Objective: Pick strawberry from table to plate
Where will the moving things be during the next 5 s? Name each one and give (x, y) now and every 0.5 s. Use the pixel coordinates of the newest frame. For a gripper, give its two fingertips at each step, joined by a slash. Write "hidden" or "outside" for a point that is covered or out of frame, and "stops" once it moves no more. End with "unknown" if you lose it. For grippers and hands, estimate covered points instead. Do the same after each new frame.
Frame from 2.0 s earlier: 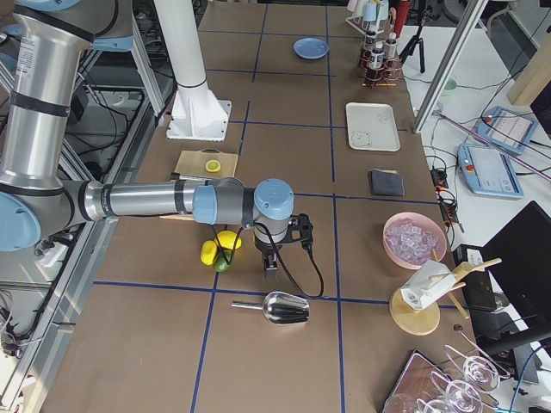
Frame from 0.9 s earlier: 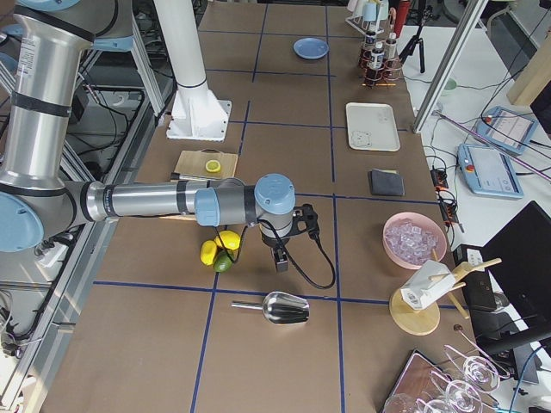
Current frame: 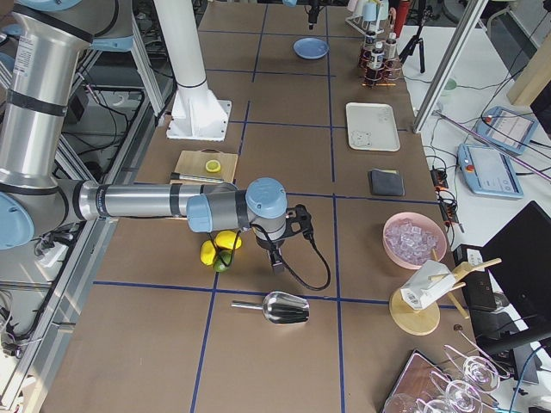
blue plate: (311, 48) (311, 48) (310, 49) (308, 50) (307, 52) (307, 70) (300, 91) (290, 113) (287, 119) (286, 121) (284, 122)
robot's left gripper: (312, 26)/(308, 31) (313, 33)/(309, 40) (310, 39)/(306, 45) (309, 43)/(306, 47) (310, 46)/(310, 47) (315, 53)/(315, 53) (296, 88)/(296, 88) (287, 106)/(287, 106) (286, 110)/(286, 111) stops
robot's right gripper: (269, 239)/(277, 267) (267, 238)/(275, 266) (267, 238)/(275, 265) (267, 237)/(275, 265) (267, 232)/(275, 260) (267, 228)/(276, 256) stops

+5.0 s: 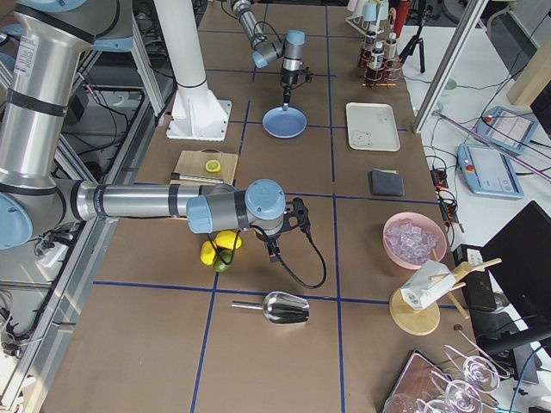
small red strawberry: hidden hidden (286, 228) (286, 228) (286, 228) (286, 228) (286, 228) (286, 228) (286, 228) (287, 221) (282, 182)
robot's left gripper: (284, 113)/(284, 113) (287, 107)/(287, 110) (289, 93)/(288, 95) stops
robot's right gripper: (265, 227)/(273, 254) (270, 212)/(274, 238) (274, 204)/(274, 227) (272, 205)/(272, 225) (279, 215)/(280, 235) (282, 218)/(282, 237) (283, 218)/(283, 236) (285, 220)/(285, 237) (286, 221)/(286, 236) (289, 219)/(290, 225) (288, 180)/(288, 187)

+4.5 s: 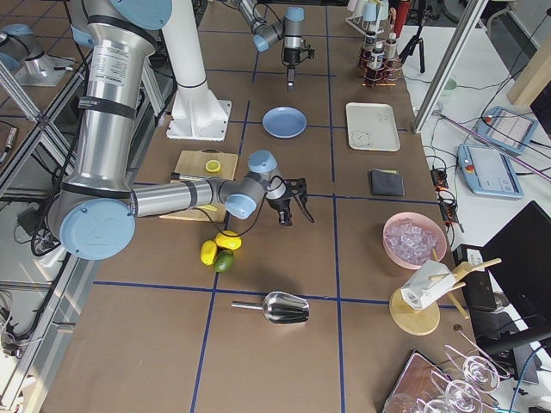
small red strawberry: (288, 220) (281, 179) (275, 137) (275, 124) (279, 121) (280, 122) (280, 124) hidden hidden hidden (280, 124)
robot's left gripper: (288, 92)/(288, 94) (290, 90)/(290, 92) (294, 78)/(293, 80) (292, 74)/(292, 76) (292, 74)/(292, 76) (293, 74)/(292, 76) (293, 74)/(292, 75) (292, 74)/(292, 76) (295, 67)/(293, 70) (301, 43)/(297, 47) (307, 14)/(301, 20)
robot's right gripper: (290, 217)/(290, 224) (287, 176)/(287, 183) (276, 130)/(274, 136) (276, 116)/(274, 121) (281, 119)/(278, 124) (282, 122)/(280, 128) (282, 124)/(280, 130) (287, 112)/(280, 127) (288, 123)/(281, 140) (291, 167)/(291, 186) (288, 221)/(291, 246)

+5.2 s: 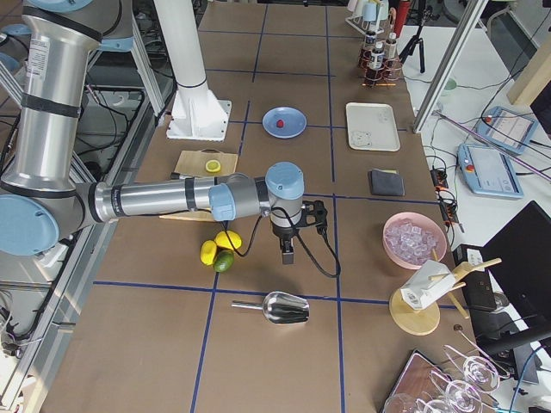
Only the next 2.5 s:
robot's right gripper: (284, 234)/(286, 261) (279, 242)/(281, 270) (276, 244)/(279, 273) (272, 243)/(275, 272) stops

